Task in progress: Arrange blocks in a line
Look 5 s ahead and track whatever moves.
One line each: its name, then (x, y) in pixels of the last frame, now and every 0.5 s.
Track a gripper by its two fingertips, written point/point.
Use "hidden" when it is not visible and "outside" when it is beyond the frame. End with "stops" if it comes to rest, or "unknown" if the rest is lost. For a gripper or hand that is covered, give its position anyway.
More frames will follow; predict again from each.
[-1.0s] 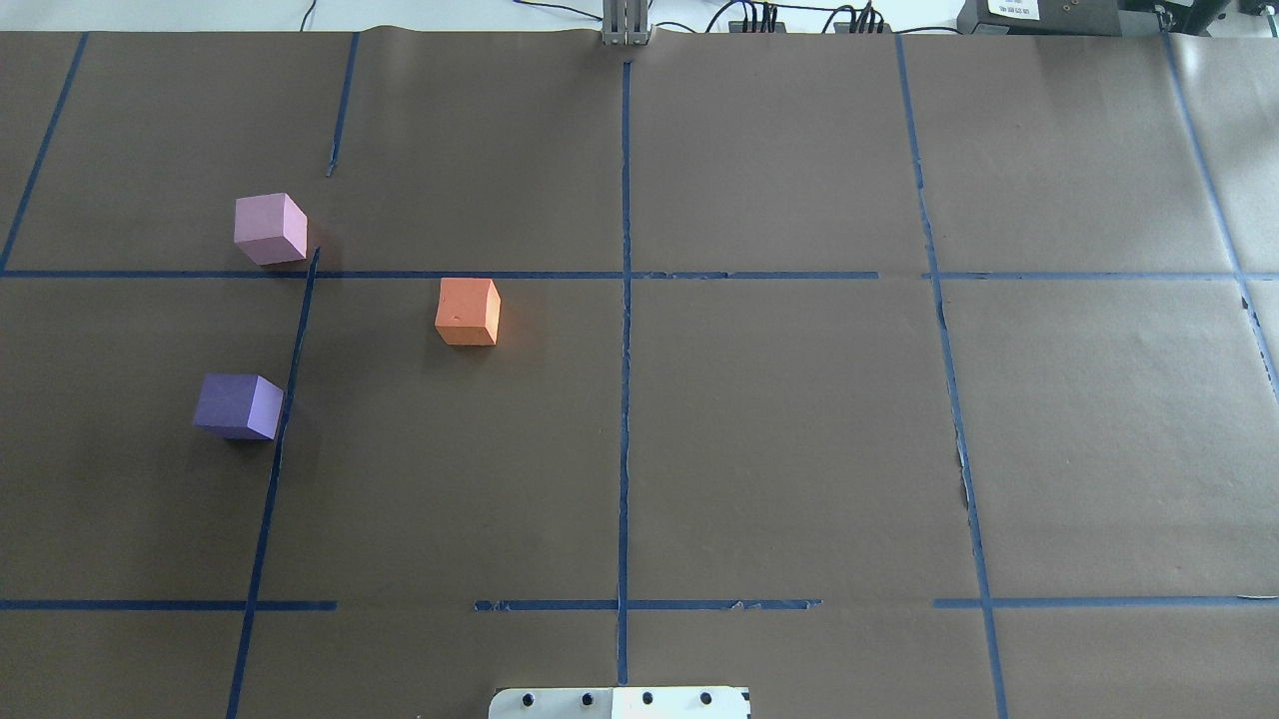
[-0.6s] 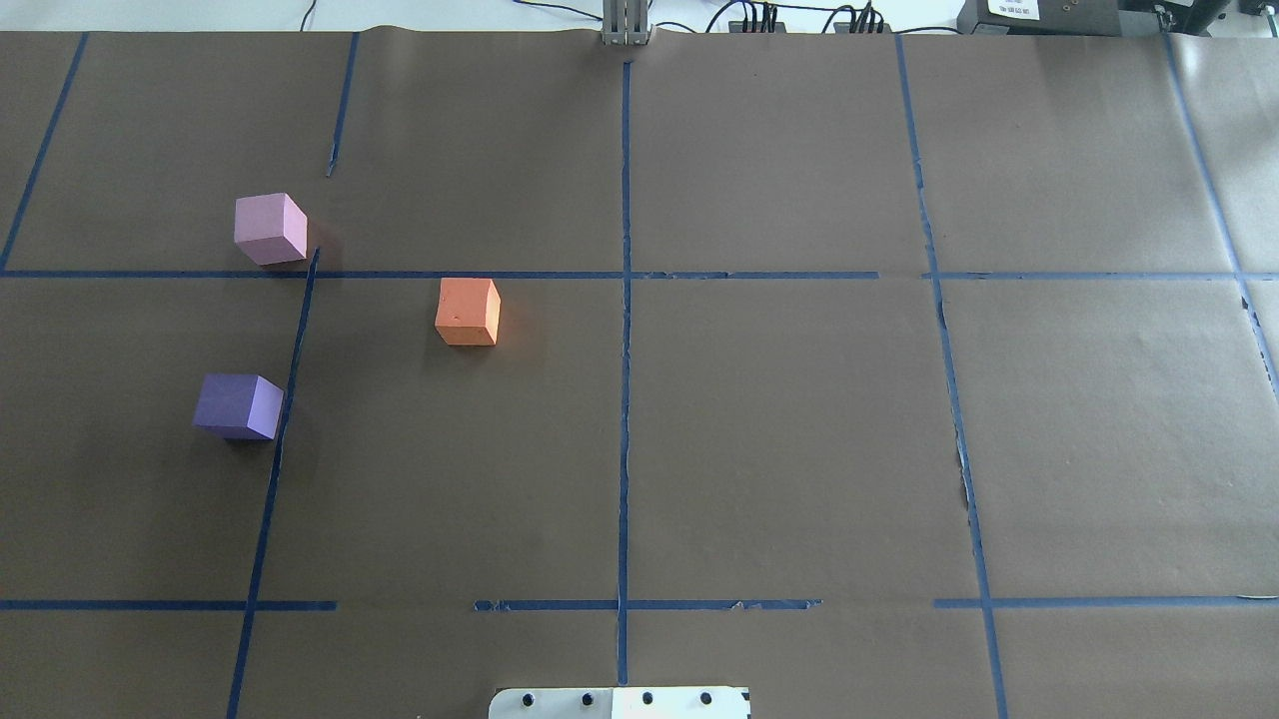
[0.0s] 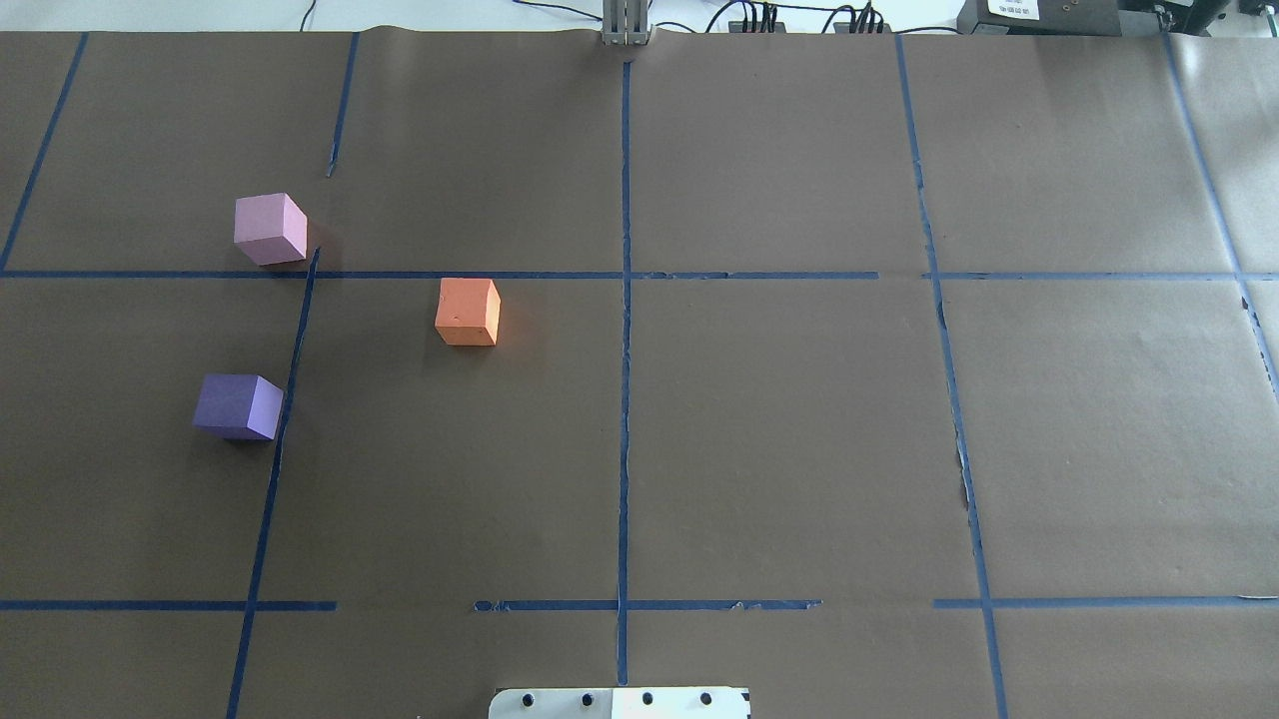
orange cube: (468, 312) (468, 312) (468, 312) (468, 312) (465, 306) (455, 285) (326, 276) (254, 291) (256, 302) stops
robot's left gripper: outside (194, 193)/(266, 199) (384, 269)/(458, 263) (426, 302)/(498, 295) (436, 328)/(505, 322) (445, 319)/(488, 315) (312, 289)/(357, 289) (238, 312)/(283, 315) (240, 324)/(284, 326) (218, 311)/(288, 313) (30, 218)/(108, 235)

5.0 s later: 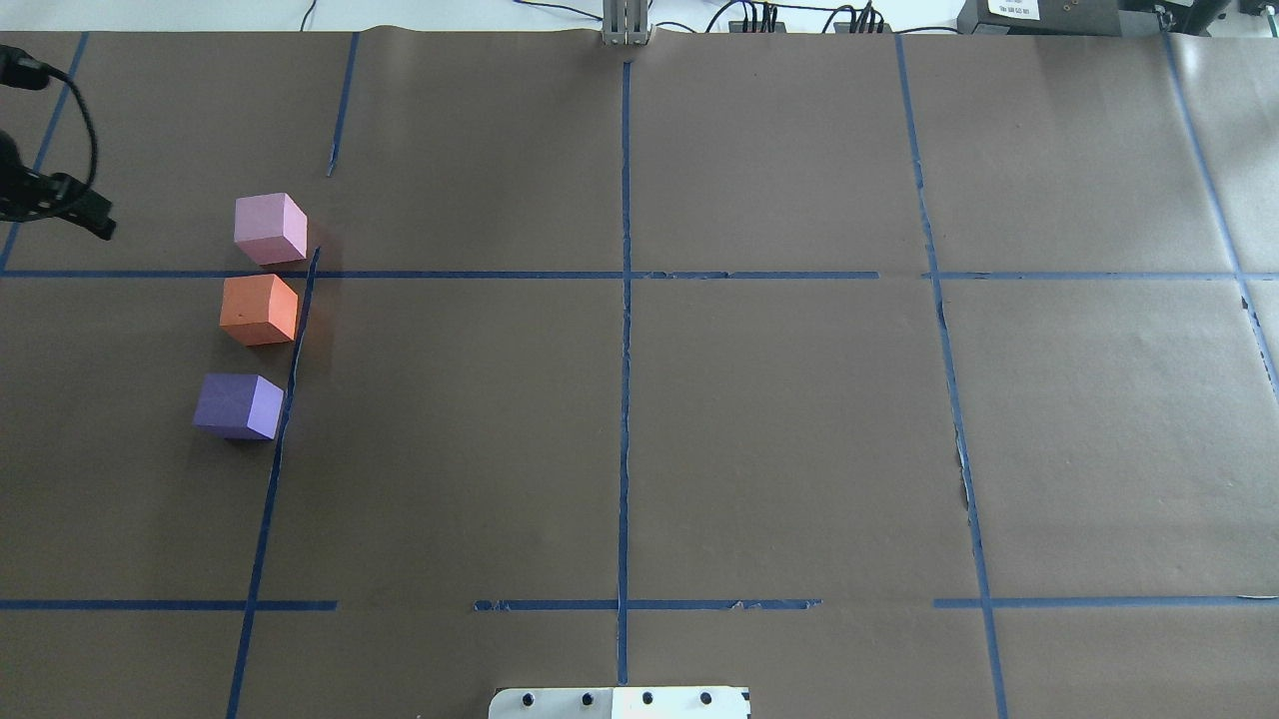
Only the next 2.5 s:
robot's left gripper: (30, 218)/(108, 235) outside outside outside stops

